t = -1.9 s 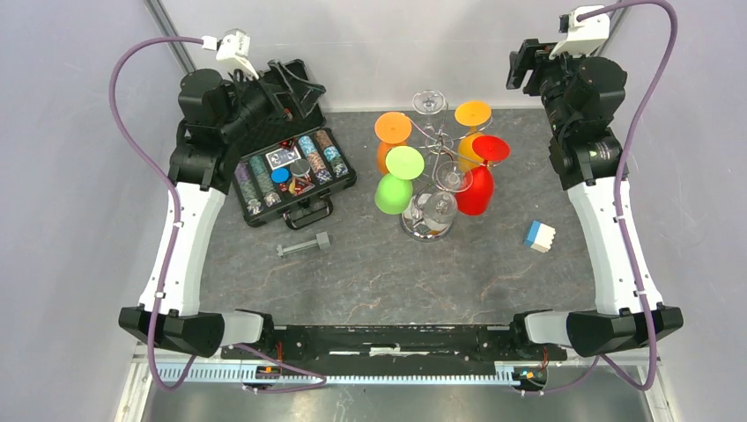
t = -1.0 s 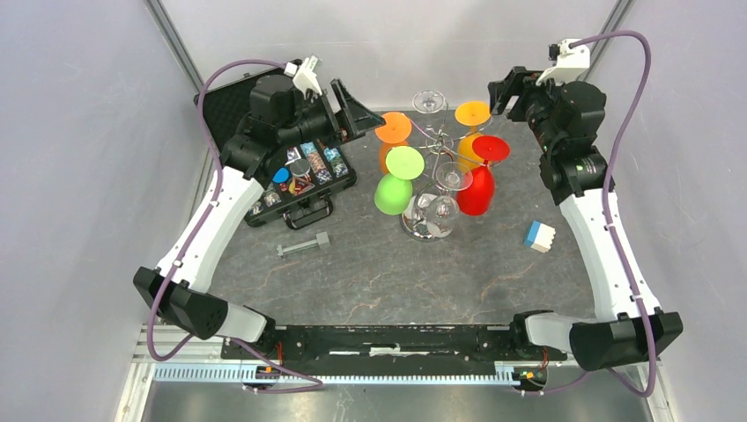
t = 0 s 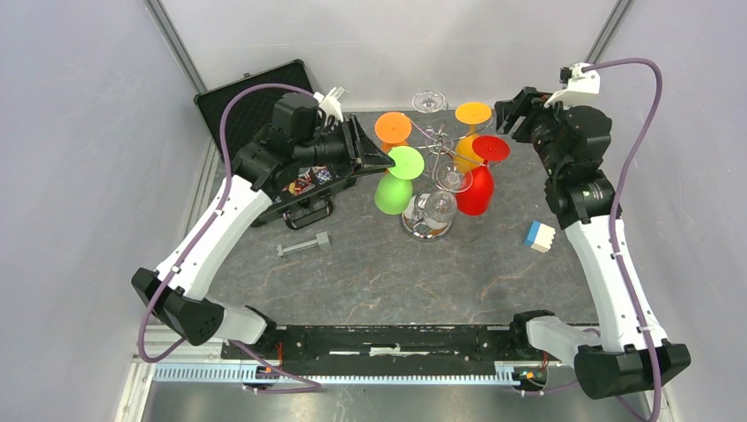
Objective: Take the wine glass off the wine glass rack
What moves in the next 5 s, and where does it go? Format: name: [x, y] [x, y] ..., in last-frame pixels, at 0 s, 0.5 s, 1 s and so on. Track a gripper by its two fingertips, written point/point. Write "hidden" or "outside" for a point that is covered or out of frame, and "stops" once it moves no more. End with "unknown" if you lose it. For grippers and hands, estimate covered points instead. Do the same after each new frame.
green wine glass: [398, 182] [398, 182] [398, 182] [395, 182] [394, 183] [393, 182] [391, 183] [385, 178] [387, 163] [401, 164] [400, 170]
robot's left gripper: [386, 167]/[393, 163] [390, 166]/[395, 161] [386, 166]/[392, 161] [387, 161]/[389, 159] [390, 155]/[393, 153] [395, 159]/[397, 157] [393, 162]/[393, 162] [386, 157]/[386, 157] [388, 141]/[388, 141] [402, 146]/[402, 146] [401, 166]/[401, 166]
robot's right gripper: [500, 102]/[528, 105] [504, 107]/[532, 111] [507, 110]/[535, 114] [506, 112]/[534, 116] [508, 113]/[536, 118] [509, 114]/[537, 120] [512, 115]/[540, 120] [512, 116]/[545, 122] [513, 116]/[547, 123] [508, 130]/[545, 133] [506, 154]/[544, 151]

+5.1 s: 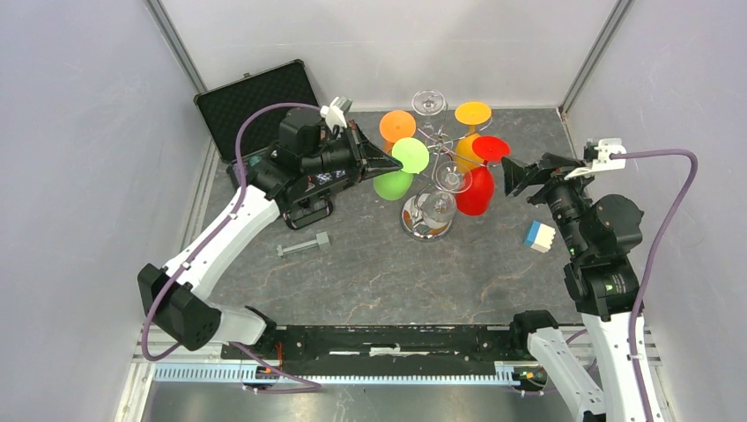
green wine glass: [399, 170] [403, 168] [403, 175] [393, 188] [373, 185] [389, 146] [397, 101] [389, 87] [387, 81] [393, 78] [395, 75]
robot's left gripper: [401, 165]/[401, 165] [408, 160]/[408, 160] [405, 171]/[405, 171] [390, 186]/[390, 186] [359, 193]/[359, 193] [357, 162]/[357, 162] [363, 98]/[363, 98] [340, 94]/[340, 94] [337, 89]/[337, 89] [357, 79]/[357, 79] [354, 79]/[354, 79]
robot's right gripper: [505, 155]/[543, 152] [506, 161]/[544, 159] [506, 161]/[543, 160] [495, 168]/[531, 162] [472, 194]/[492, 174] [476, 190]/[478, 164] [435, 153]/[431, 134] [423, 152]/[419, 136] [420, 149]/[416, 133] [477, 113]/[492, 80] [447, 109]/[464, 91]

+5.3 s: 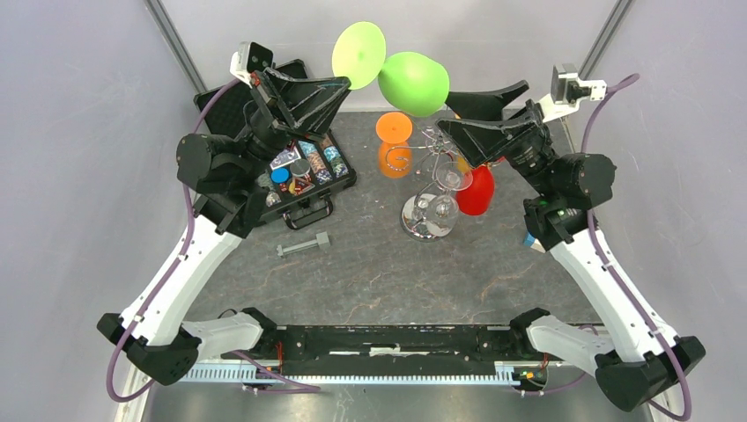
green wine glass: [394, 73] [403, 77] [429, 77] [554, 3] hidden [530, 148] [521, 173] [516, 178] stops
robot's left gripper: [350, 78]/[350, 78] [344, 81]/[344, 81] [356, 89]/[339, 80] [387, 124]/[367, 105] [335, 137]/[352, 131] [318, 151]/[347, 148] [319, 160]/[349, 158] [321, 163]/[352, 160] [317, 156]/[349, 150] [345, 136]/[367, 124] [374, 134]/[382, 122]
robot's right gripper: [440, 116]/[445, 93] [445, 124]/[436, 100] [452, 105]/[452, 105] outside [550, 85]/[550, 85] [513, 161]/[513, 161] [512, 176]/[512, 176] [505, 176]/[510, 175] [506, 146]/[528, 144] [535, 124]/[565, 127] [532, 113]/[563, 114]

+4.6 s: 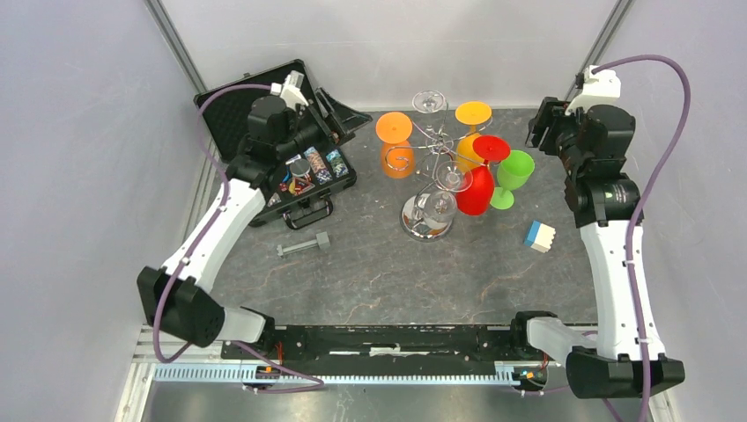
orange wine glass: [396, 146] [396, 143] [396, 141] [392, 135] [396, 126] [402, 133] [383, 131] [356, 124] [386, 109] [395, 106] [410, 110]
robot's left gripper: [355, 134]/[371, 118] [379, 136]/[386, 125] [385, 132]/[385, 131] [385, 124]/[385, 124] [388, 112]/[388, 112] [395, 118]/[395, 118] [379, 131]/[379, 131] [345, 118]/[345, 118] [353, 105]/[353, 105] stops
robot's right gripper: [534, 121]/[565, 124] [530, 112]/[560, 113] [529, 112]/[559, 113] [529, 113]/[559, 114] [530, 114]/[560, 115] [531, 114]/[561, 115] [513, 120]/[550, 116] [480, 141]/[507, 122] [438, 149]/[449, 124] [455, 132]/[459, 112] [453, 147]/[444, 121]

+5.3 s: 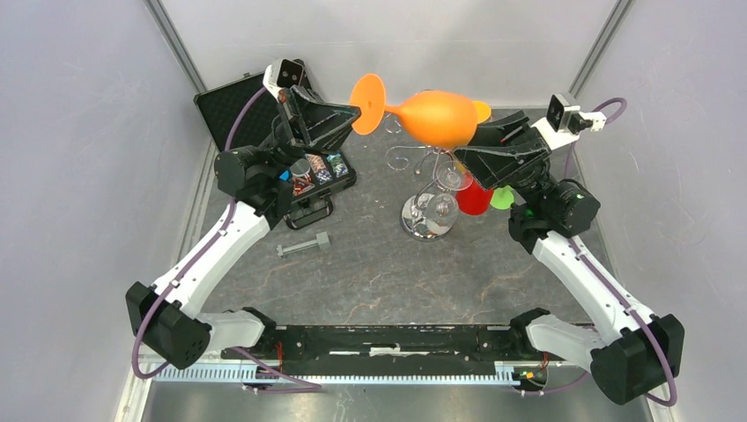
orange wine glass: [421, 114] [442, 99] [491, 44] [566, 43] [603, 112] [573, 165] [559, 181] [554, 183] stops
robot's left gripper: [361, 108]/[361, 108] [373, 113]/[358, 108] [374, 128]/[351, 113] [346, 145]/[352, 136] [329, 166]/[349, 159] [329, 176]/[349, 170] [325, 179]/[346, 174] [325, 180]/[346, 174] [326, 180]/[347, 174] [341, 181]/[358, 174] [375, 171]/[385, 164]
robot's right gripper: [453, 146]/[447, 128] [453, 140]/[453, 140] [509, 57]/[509, 57] [526, 55]/[526, 55] [593, 116]/[593, 116] [560, 163]/[560, 163] [551, 176]/[551, 176] [543, 179]/[550, 180] [538, 168]/[556, 170] [549, 138]/[572, 140] [538, 141]/[552, 142]

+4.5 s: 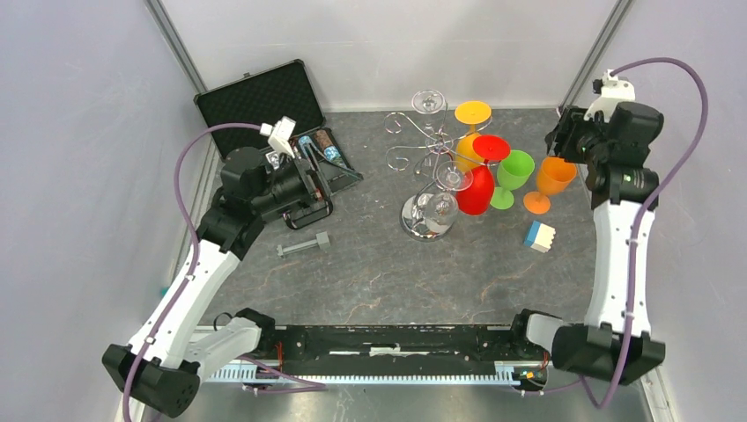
clear wine glass: [444, 198] [444, 198] [444, 198] [444, 198] [444, 198] [440, 195] [437, 186] stops
robot's left gripper: [345, 182]/[361, 176] [379, 167]/[389, 159] [415, 156]/[426, 150] [412, 157]/[427, 154] [410, 159]/[426, 156] [406, 156]/[423, 155] [399, 155]/[418, 155] [397, 154]/[417, 154] [395, 153]/[416, 153] [385, 145]/[409, 145] [381, 144]/[406, 143]
robot's right gripper: [549, 137]/[571, 139] [535, 142]/[548, 143] [503, 161]/[516, 160] [480, 170]/[484, 174] [463, 175]/[465, 180] [459, 173]/[460, 175] [459, 172]/[459, 172] [461, 171]/[461, 171] [460, 170]/[460, 170] [457, 176]/[457, 176] [450, 172]/[450, 172]

